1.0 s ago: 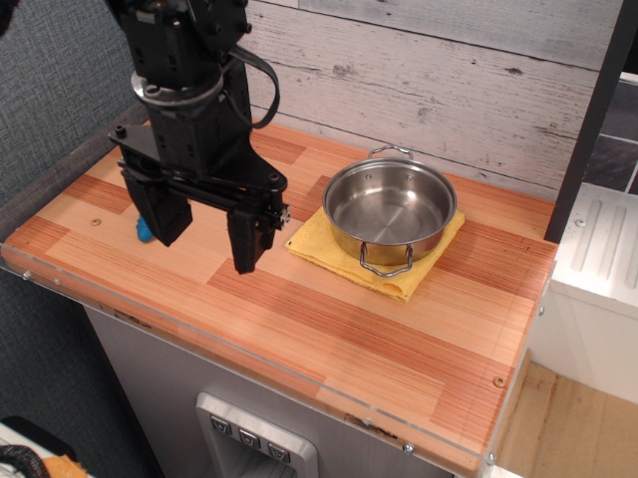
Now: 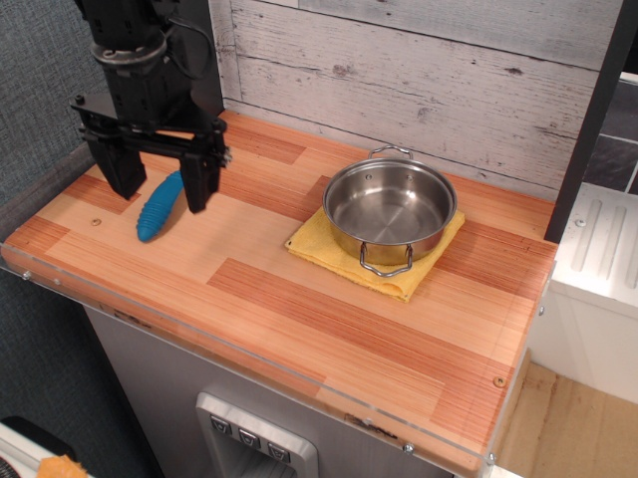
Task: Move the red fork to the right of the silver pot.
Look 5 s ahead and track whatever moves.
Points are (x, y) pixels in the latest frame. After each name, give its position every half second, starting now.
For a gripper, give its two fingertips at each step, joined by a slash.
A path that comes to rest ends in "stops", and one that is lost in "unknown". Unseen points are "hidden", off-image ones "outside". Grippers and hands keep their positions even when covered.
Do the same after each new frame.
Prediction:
fork with blue handle: (174, 190) (174, 190) (173, 190) (170, 190) (161, 187) (155, 176) (228, 184) (335, 218) (414, 264) (432, 303) (444, 326)
black robot gripper: (131, 193)/(198, 207) (134, 185)/(195, 198) (140, 185)/(189, 196) (147, 196)/(181, 204) (142, 196)/(172, 204) (139, 186)/(171, 195) (211, 192)/(247, 203) (318, 228)/(357, 241) (394, 279)/(435, 292) (412, 317)/(453, 333) (422, 341)/(464, 357)

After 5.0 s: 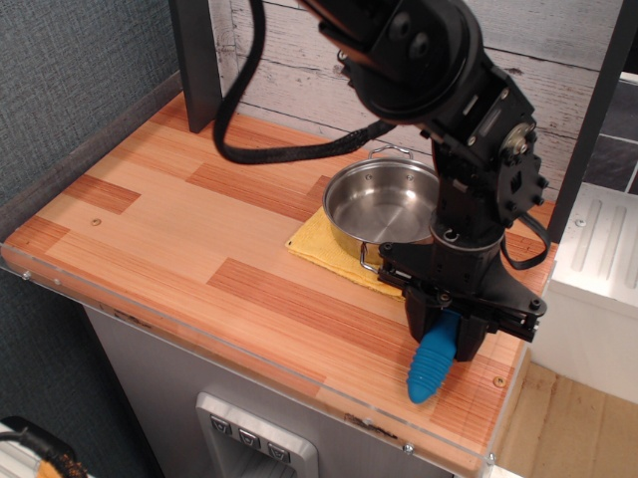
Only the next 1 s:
black robot gripper: (422, 341)/(464, 357) (407, 326)/(476, 359) (369, 261)/(452, 298)

